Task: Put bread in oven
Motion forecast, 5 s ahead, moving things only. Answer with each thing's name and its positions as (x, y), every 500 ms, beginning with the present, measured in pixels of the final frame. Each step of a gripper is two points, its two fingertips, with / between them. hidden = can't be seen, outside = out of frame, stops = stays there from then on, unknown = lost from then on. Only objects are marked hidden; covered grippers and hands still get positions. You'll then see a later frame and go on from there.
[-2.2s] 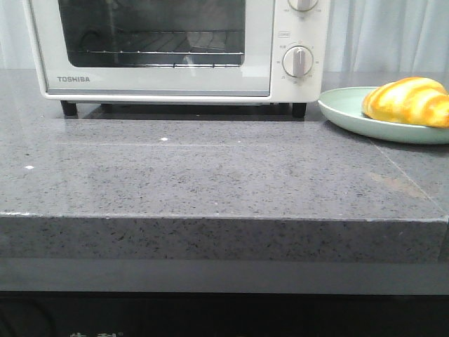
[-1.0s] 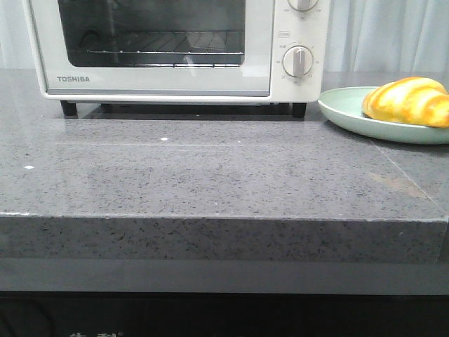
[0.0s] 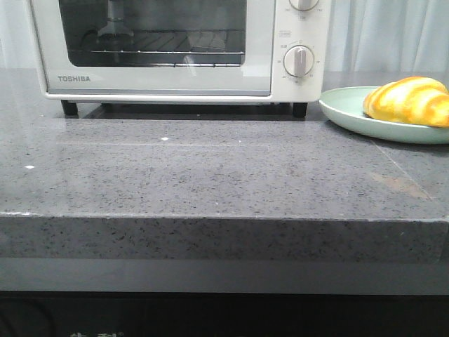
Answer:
oven door with glass window: (152, 41) (152, 41) (151, 41) (148, 52) (145, 87) (146, 119) stops
yellow croissant: (412, 103) (412, 103) (412, 103) (412, 103) (412, 103) (412, 103) (412, 103) (412, 103) (412, 103) (407, 81) (403, 59)
robot's left gripper: outside outside outside outside (150, 85)/(150, 85) outside outside stops
robot's right gripper: outside outside outside outside outside outside outside outside (415, 52)/outside (404, 84)/(445, 108) (409, 84)/(439, 103)

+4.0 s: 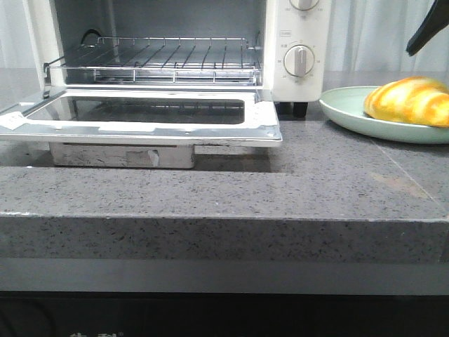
yellow croissant: (412, 103) (407, 80) (403, 58) (398, 36) (311, 36) (223, 36) (171, 37) (170, 41) (169, 45) stops
robot's right gripper: (415, 52)/outside (404, 84)/(444, 108) (409, 84)/(440, 102) (410, 10)/(444, 41) outside/(253, 29) outside/(211, 22) (171, 7)/(202, 32) (169, 4)/(204, 34) outside outside outside

